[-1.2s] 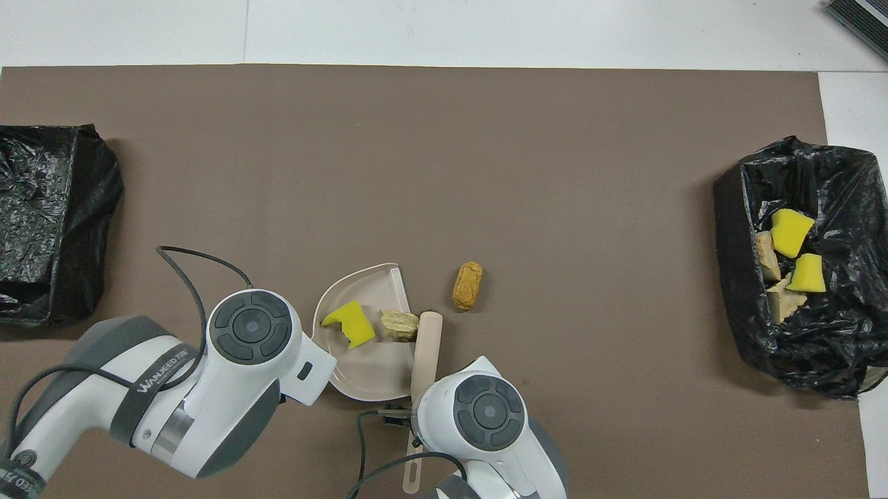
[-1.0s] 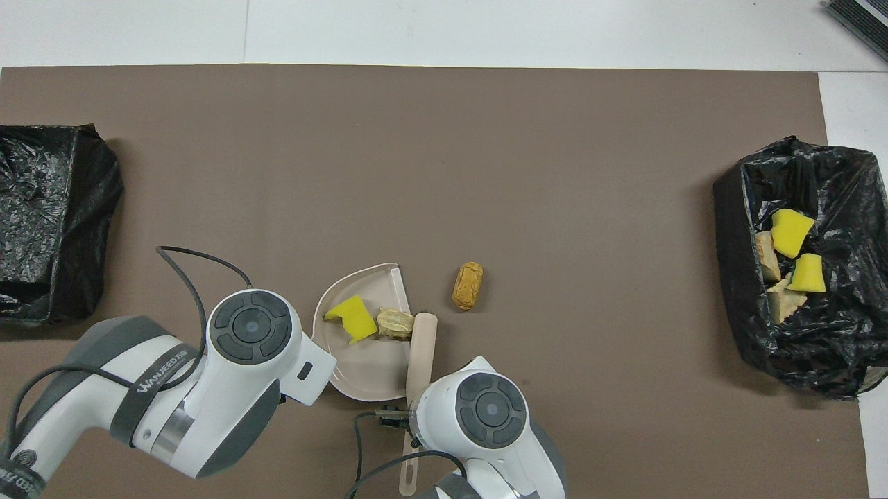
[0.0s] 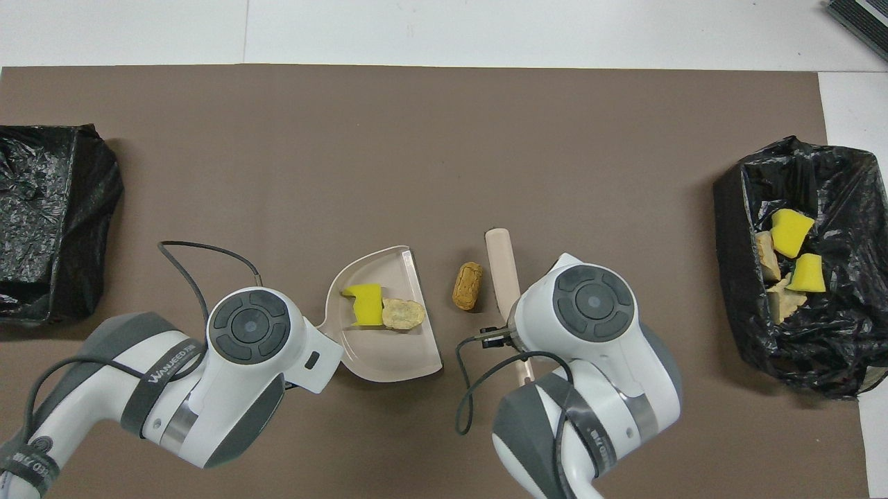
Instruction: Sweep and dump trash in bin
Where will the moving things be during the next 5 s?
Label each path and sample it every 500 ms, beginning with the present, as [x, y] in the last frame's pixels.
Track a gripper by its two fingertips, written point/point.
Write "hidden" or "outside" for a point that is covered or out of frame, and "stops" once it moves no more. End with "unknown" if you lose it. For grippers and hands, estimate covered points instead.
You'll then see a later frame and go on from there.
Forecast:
beige dustpan: [369, 320] [370, 319] [370, 319] [351, 313] [264, 288] [175, 258] [3, 205] [1, 238] hidden hidden [128, 216]
beige hand brush: [512, 305] [459, 333] [439, 345] [448, 341] [487, 325] [460, 357] [414, 419] [418, 429] stops
yellow sponge piece: [365, 304] [359, 303] [369, 299] [358, 293] [279, 270] [185, 240] [1, 183] hidden [8, 217] [2, 215] hidden
pale food scrap: [402, 313] [377, 333] [371, 344] [352, 341] [265, 318] [175, 291] [0, 238] hidden hidden [11, 301] [11, 301]
brown nugget: [468, 284] [415, 317] [399, 338] [380, 339] [295, 319] [202, 291] [21, 237] hidden [18, 269] stops
robot's left gripper: [287, 350]/[282, 331] [288, 349]/[283, 331] [287, 350]/[283, 331] [271, 341]/[268, 322] [153, 307]/[152, 287] outside outside outside outside outside outside
robot's right gripper: [541, 322]/[526, 325] [485, 353]/[472, 358] [452, 368]/[439, 373] [480, 350]/[467, 355] [498, 361]/[483, 364] [453, 431]/[437, 433] [425, 457]/[411, 458] [440, 450]/[406, 453] [501, 391]/[442, 399] [602, 300]/[540, 309] [775, 235]/[709, 243]

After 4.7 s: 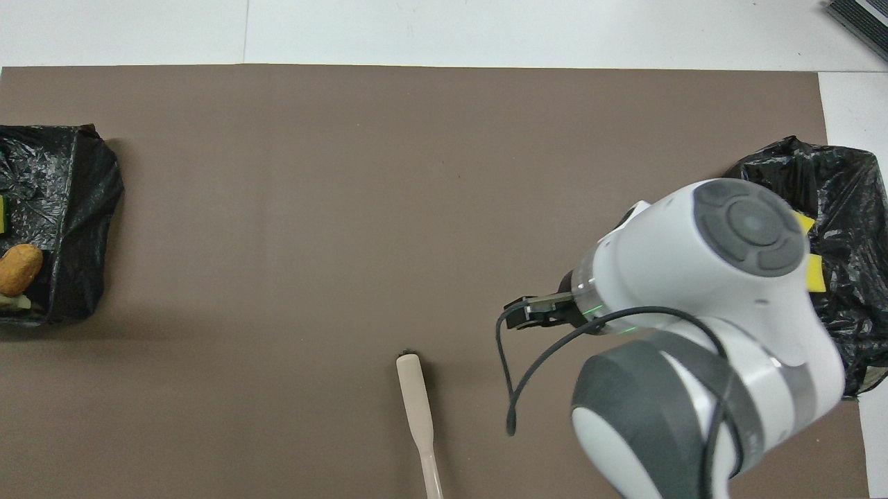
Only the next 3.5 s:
beige dustpan: hidden [128, 216] [319, 227] [387, 241] [405, 247] stops
robot's left gripper: outside [20, 257]/[12, 236] [282, 299]/[264, 290] [401, 314]/[382, 313] [418, 306]/[395, 308] [409, 298]/[355, 305] [278, 279]/[222, 284] [127, 294]/[66, 286]
robot's right gripper: [662, 267]/[599, 277] [815, 226]/[744, 237] [871, 228]/[796, 233] [857, 231]/[782, 230] [844, 228]/[770, 230] [851, 250]/[778, 243] [846, 251]/[772, 242] [847, 236]/[773, 228]

